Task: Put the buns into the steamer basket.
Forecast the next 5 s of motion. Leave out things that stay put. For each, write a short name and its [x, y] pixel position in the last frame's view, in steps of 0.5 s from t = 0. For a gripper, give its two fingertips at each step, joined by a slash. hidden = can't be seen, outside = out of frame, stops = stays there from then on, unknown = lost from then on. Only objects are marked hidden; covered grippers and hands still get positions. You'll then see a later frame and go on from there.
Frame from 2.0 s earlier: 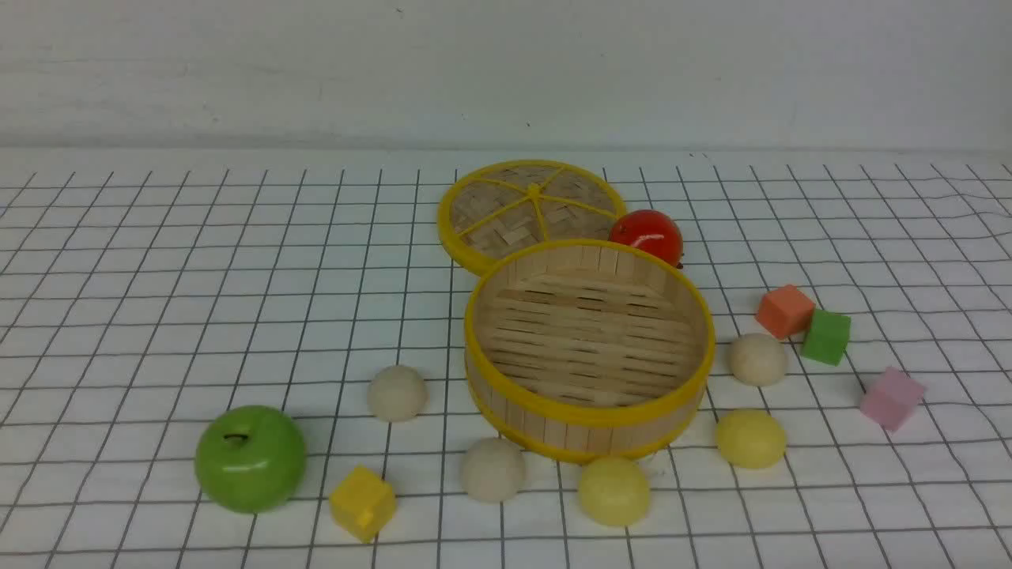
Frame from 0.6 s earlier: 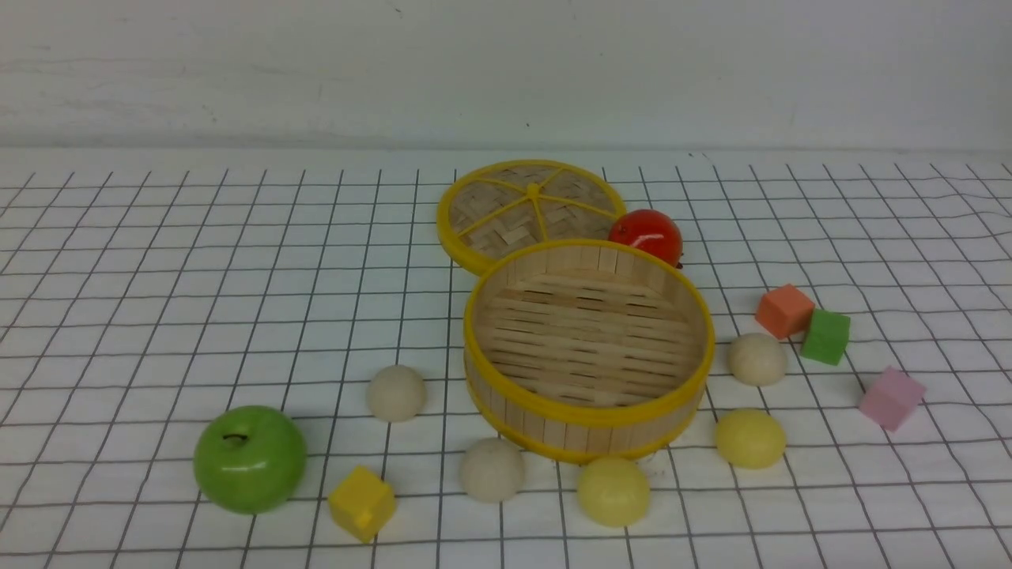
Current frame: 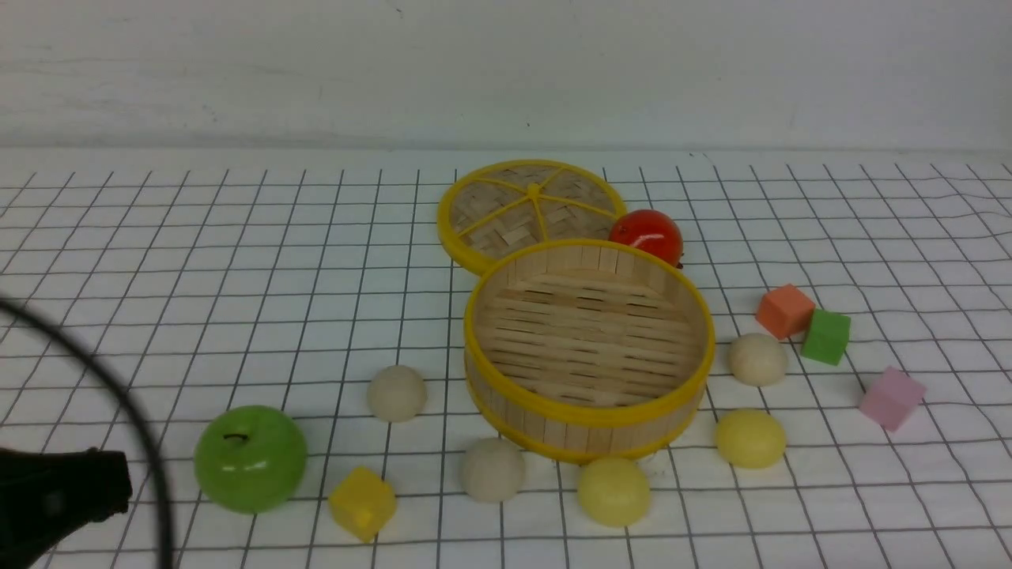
white bun: [397, 394] [397, 394] [397, 394] [440, 360] [483, 327] [527, 294] hidden hidden hidden hidden [523, 329]
white bun: [492, 469] [492, 469] [492, 469] [492, 469] [492, 469] [492, 469] [492, 469] [492, 469] [512, 444] [545, 403] [578, 361]
robot's left gripper: [111, 471]/[111, 471] [300, 422]/[300, 422] [395, 372]/[395, 372] [382, 358]/[412, 366] [392, 376]/[408, 381] [524, 275]/[524, 276] [509, 278]/[563, 292] [503, 446]/[522, 454] [474, 433]/[512, 451] [475, 435]/[508, 453] [517, 442]/[517, 442]

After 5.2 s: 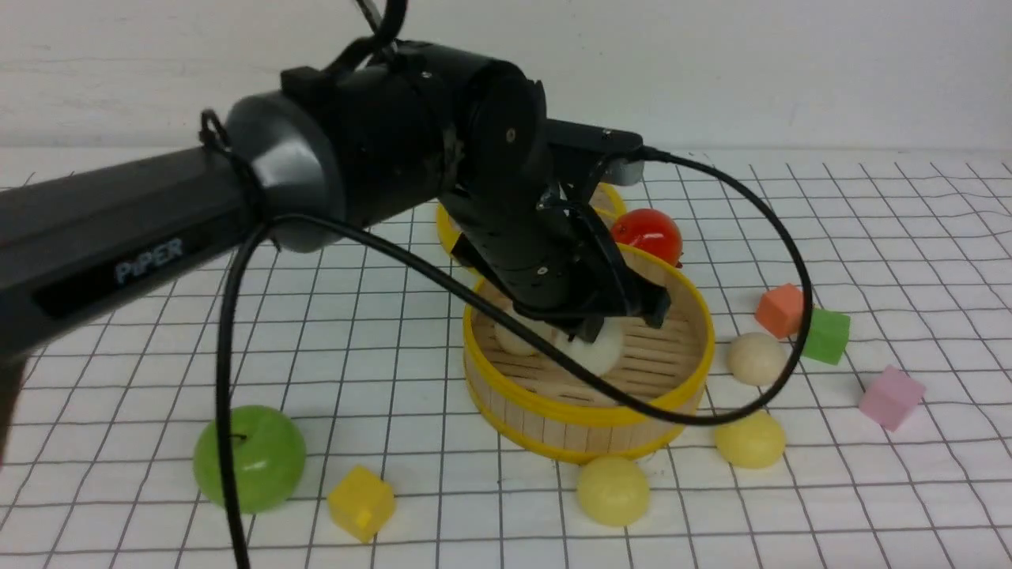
yellow bun: [613, 492] [613, 492] [613, 492] [613, 492] [613, 492] [613, 492] [613, 492] [613, 493] [619, 497] [640, 434] [660, 358]
robot's left gripper: [591, 334]/[591, 334] [580, 329]/[619, 347] [464, 245]/[464, 245] [213, 502]/[213, 502] outside outside stops
robot's right gripper: outside outside outside outside [1010, 539]/outside [779, 477]/[784, 477] [615, 479]/[655, 465] [594, 479]/[634, 466] [604, 486]/[624, 479] [633, 449]/[636, 448] [667, 317]/[671, 317]

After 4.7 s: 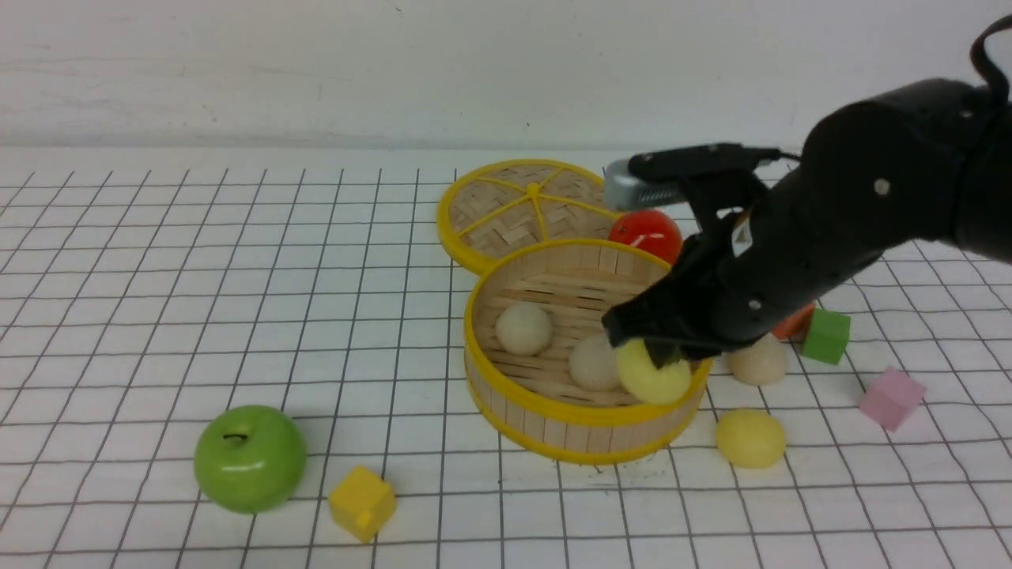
yellow bun: [653, 370] [664, 351] stops
yellow bun: [751, 438] [751, 438] [751, 438] [751, 438] [751, 438] [752, 438] [753, 439] [667, 317] [624, 288] [619, 294] [618, 294]
robot's right gripper: [652, 356]/[655, 356] [661, 336]/[672, 335] [682, 304]/[736, 296] [784, 407]/[821, 405] [729, 410]/[763, 410] [727, 420]/[761, 418] [746, 424]/[750, 424] [700, 292]/[702, 292] [619, 275]/[625, 274] [614, 266]/[664, 255] [737, 326]/[770, 326]

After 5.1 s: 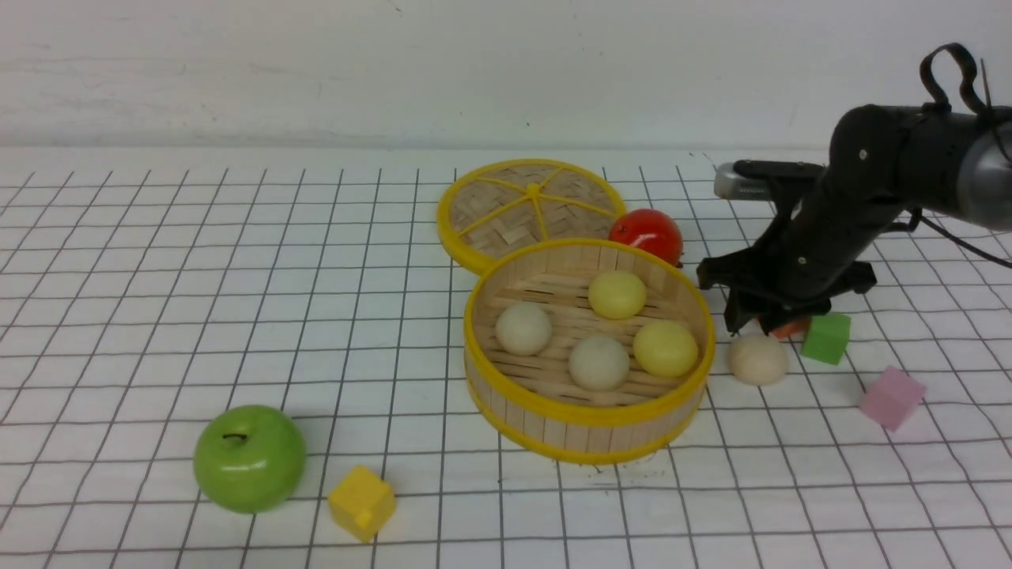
white bun: [757, 359] [760, 358] [759, 359] [759, 359] [721, 303] [626, 287] [572, 308] stops
robot's right gripper: [730, 323]/[762, 323] [732, 329]/[763, 329] [742, 307]/[774, 307] [739, 342]/[770, 342] [759, 320]/[762, 320] [590, 253]/[594, 253] [568, 289]/[573, 288] [558, 293]/[595, 284] [723, 242]/[745, 237] [853, 325]/[854, 325] [959, 342]/[960, 342]

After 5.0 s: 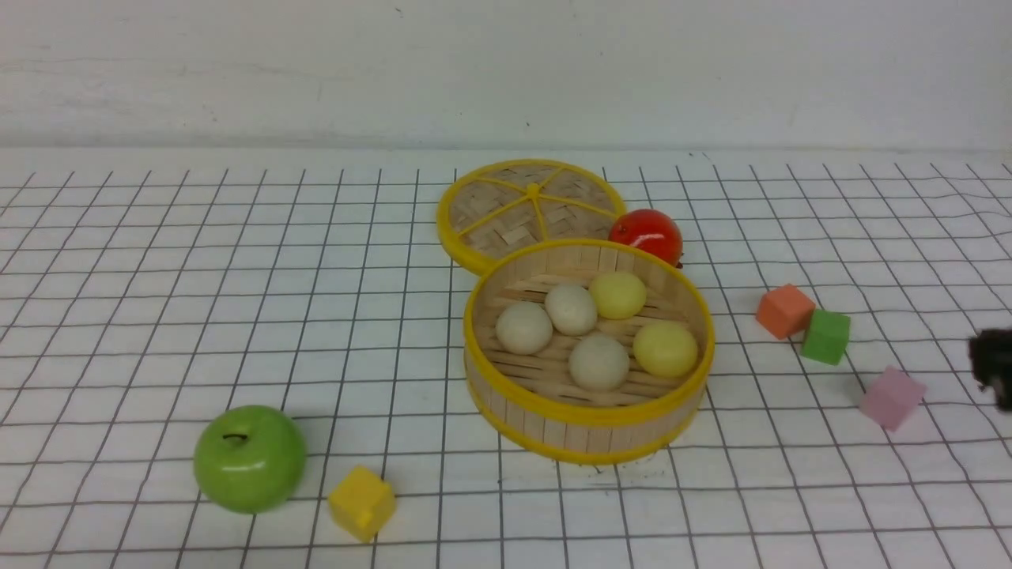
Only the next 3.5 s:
robot's left gripper: outside outside outside outside [3, 559]/[3, 559] outside stops
robot's right gripper: [959, 342]/[960, 342] outside outside stops

